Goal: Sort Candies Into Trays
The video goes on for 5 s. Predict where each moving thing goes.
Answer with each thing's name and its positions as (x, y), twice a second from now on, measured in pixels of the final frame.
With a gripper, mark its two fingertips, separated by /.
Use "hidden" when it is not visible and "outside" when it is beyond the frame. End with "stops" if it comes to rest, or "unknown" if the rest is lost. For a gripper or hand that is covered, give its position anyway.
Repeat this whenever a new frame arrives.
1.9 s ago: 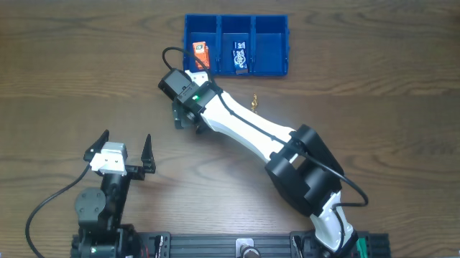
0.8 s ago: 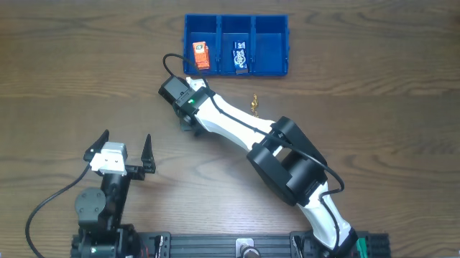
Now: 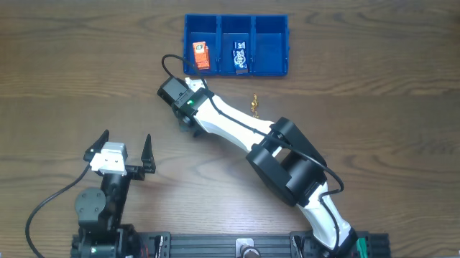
robot's right gripper: (199, 119)/(203, 119) (235, 51)/(239, 51) (274, 28)/(278, 28) (272, 19)/(285, 21) (262, 23)/(296, 26) (244, 79)/(281, 78) (241, 122)/(274, 122) (243, 118)/(273, 118) (250, 121)/(265, 121) (255, 120)/(258, 120) (268, 28)/(272, 29)

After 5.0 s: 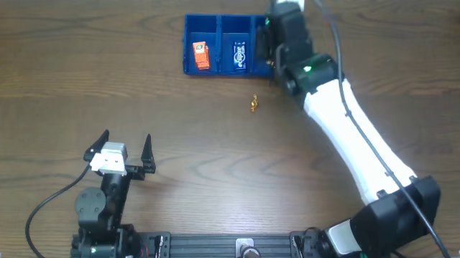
robot's right gripper: (268, 28)/(272, 29) (272, 33)/(276, 33) (259, 37)/(293, 37) (242, 84)/(275, 83) (239, 104)/(271, 102) (240, 103)/(268, 103) (244, 104)/(267, 104) (252, 104)/(257, 104) (258, 58)/(261, 59) (273, 24)/(277, 25) (258, 27)/(291, 29)

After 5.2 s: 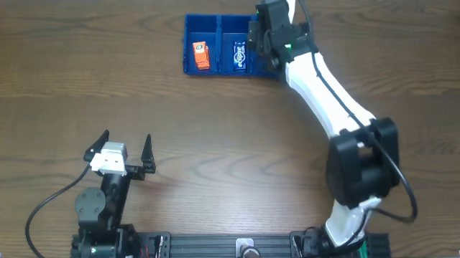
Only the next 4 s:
robot's right gripper: (260, 29)/(295, 30) (341, 14)/(393, 22) (352, 107)/(399, 116) (338, 117)/(380, 122) (325, 123)/(365, 125) (323, 130)/(362, 131) stops

